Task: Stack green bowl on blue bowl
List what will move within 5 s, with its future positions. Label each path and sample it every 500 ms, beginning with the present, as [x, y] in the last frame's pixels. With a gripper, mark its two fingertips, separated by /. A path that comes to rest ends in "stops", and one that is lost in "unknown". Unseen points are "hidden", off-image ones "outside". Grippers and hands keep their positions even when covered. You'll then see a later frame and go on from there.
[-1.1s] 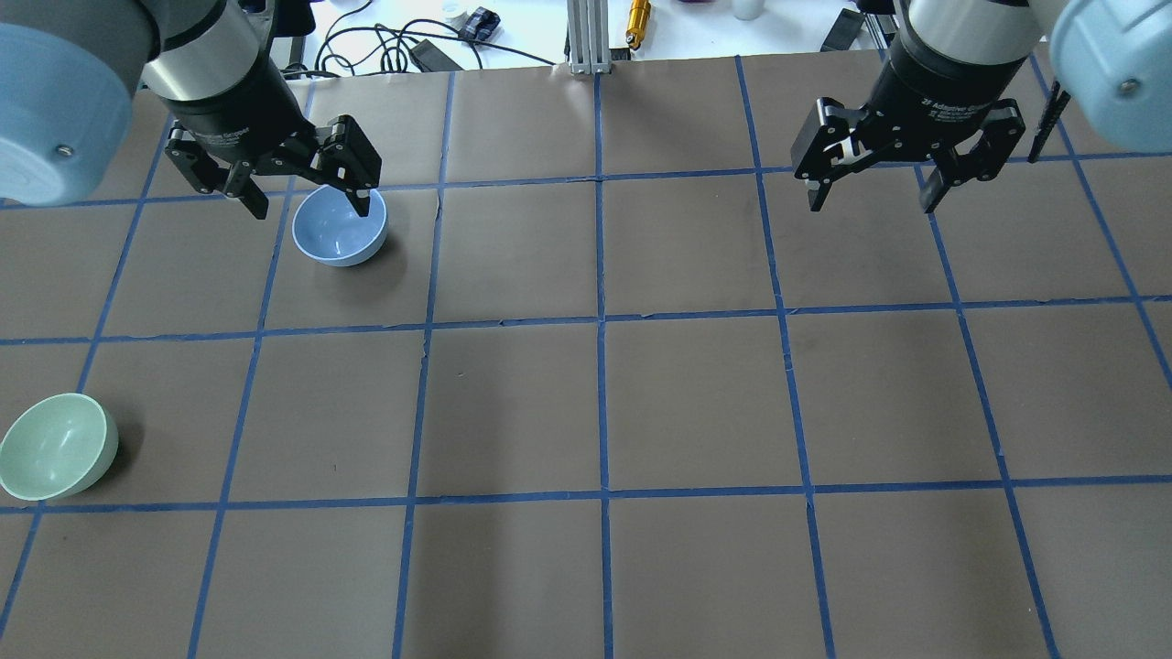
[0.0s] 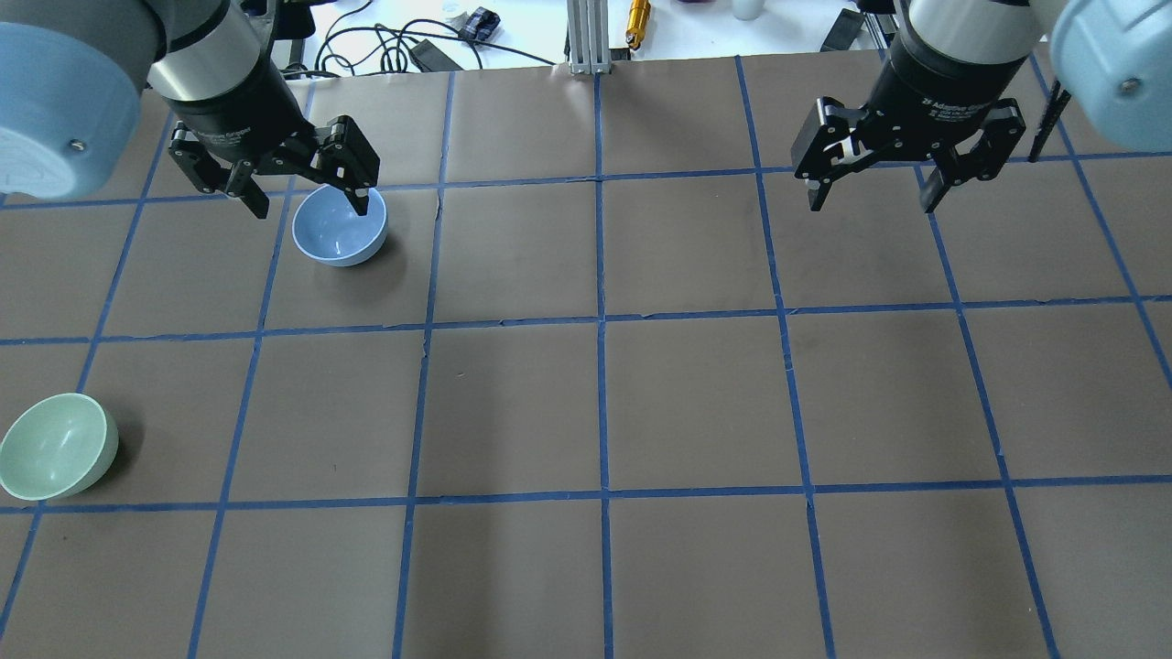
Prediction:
green bowl: [57, 447] [57, 447] [57, 447] [57, 447] [57, 447] [57, 447] [57, 447] [51, 447] [41, 424] [103, 323] [220, 232]
robot's left gripper: [270, 212]/[361, 209] [233, 215]/[316, 208] [157, 256]/[229, 250] [68, 318]/[134, 313] outside/[38, 391] outside/[24, 435] outside/[37, 442] [7, 446]/[16, 447] outside/[2, 423] [59, 326]/[61, 326] [173, 236]/[175, 236]

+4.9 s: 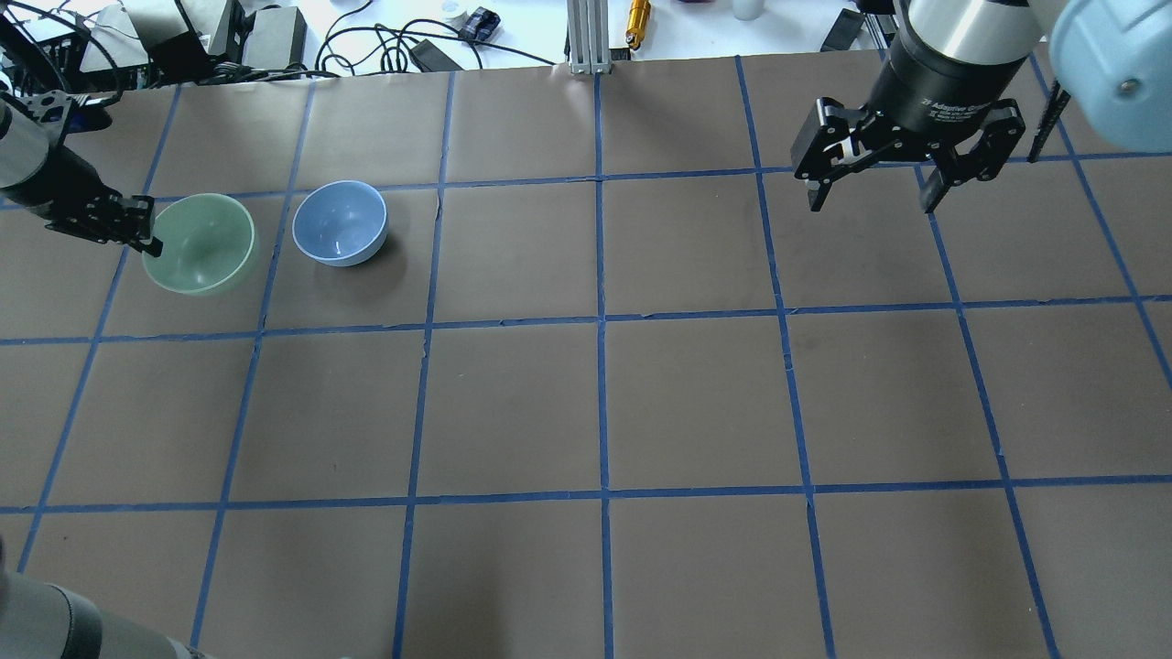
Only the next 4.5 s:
green bowl: [200, 243] [272, 201] [309, 190] [327, 190] [332, 201] [335, 214] stops
robot's left gripper: [151, 256]/[153, 256] [237, 209]/[239, 209] [274, 197]/[276, 196] [283, 203]/[286, 202] [289, 214]/[292, 213] [272, 215]/[305, 207] [264, 201]/[332, 186] [282, 201]/[364, 187] [273, 214]/[364, 202] [278, 216]/[373, 209]

